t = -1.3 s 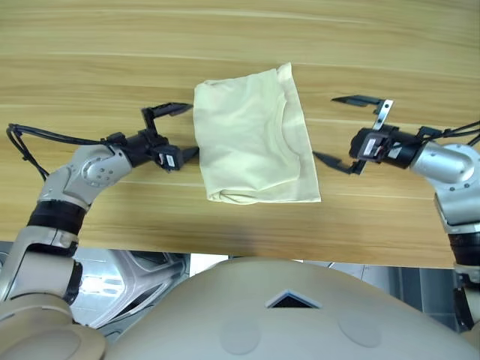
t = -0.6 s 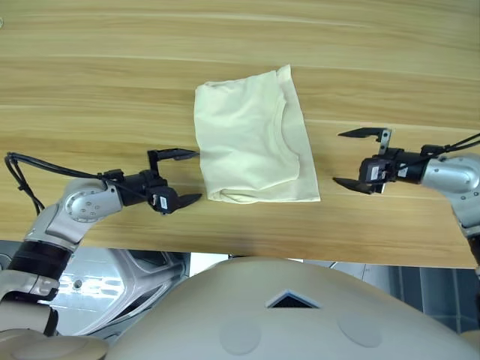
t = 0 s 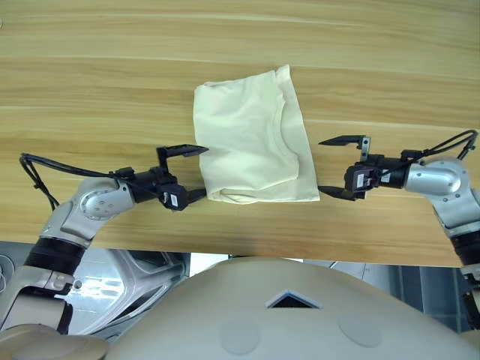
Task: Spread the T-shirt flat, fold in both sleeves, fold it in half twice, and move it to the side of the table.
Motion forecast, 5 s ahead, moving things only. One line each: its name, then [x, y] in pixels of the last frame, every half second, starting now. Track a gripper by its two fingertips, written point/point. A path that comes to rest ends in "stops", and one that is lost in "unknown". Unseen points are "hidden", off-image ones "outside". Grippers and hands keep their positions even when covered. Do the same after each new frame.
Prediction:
pale yellow T-shirt: [253, 138] [253, 138] [252, 138] [252, 137] [256, 163] [259, 176] [260, 161] [268, 148] [271, 142] stops
left gripper: [209, 149]/[210, 191] [212, 152]/[213, 191] [216, 165]/[215, 187] [219, 178]/[218, 183] [210, 188]/[208, 191] [205, 182]/[204, 185] [213, 149]/[213, 152] [218, 123]/[222, 130] [194, 104]/[208, 107] [162, 87]/[178, 104] [168, 100]/[177, 122]
right gripper: [318, 143]/[316, 187] [305, 143]/[305, 186] [300, 160]/[301, 184] [294, 177]/[296, 182] [304, 190]/[306, 193] [309, 190]/[311, 193] [303, 163]/[305, 167] [309, 137]/[312, 148] [339, 107]/[323, 121] [326, 88]/[301, 120] [279, 110]/[265, 142]

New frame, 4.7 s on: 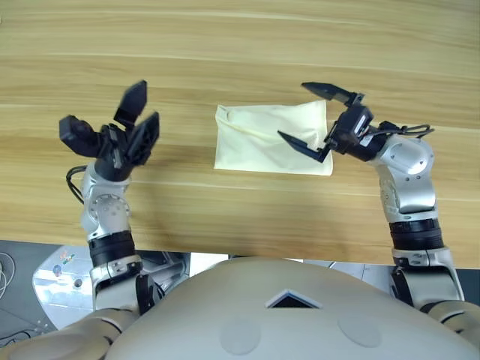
pale yellow T-shirt: [273, 139] [273, 139] [278, 133] [284, 125] [290, 118] [290, 118] [296, 113] [398, 110] [446, 126] [450, 128] [450, 128]
left gripper: [144, 80]/[157, 112] [190, 117]/[195, 131] [199, 123]/[203, 131] [200, 122]/[203, 127] [201, 120]/[203, 122] [201, 118]/[203, 121] [202, 117]/[204, 119] [180, 91]/[183, 93] [134, 85]/[136, 86] [117, 86]/[119, 86] [126, 84]/[128, 83]
right gripper: [301, 84]/[277, 131] [259, 132]/[254, 151] [261, 121]/[260, 131] [275, 94]/[274, 100] [288, 67]/[288, 70] [265, 90]/[265, 92] [276, 102]/[275, 104] [404, 84]/[403, 86] [463, 95]/[460, 96] outside outside

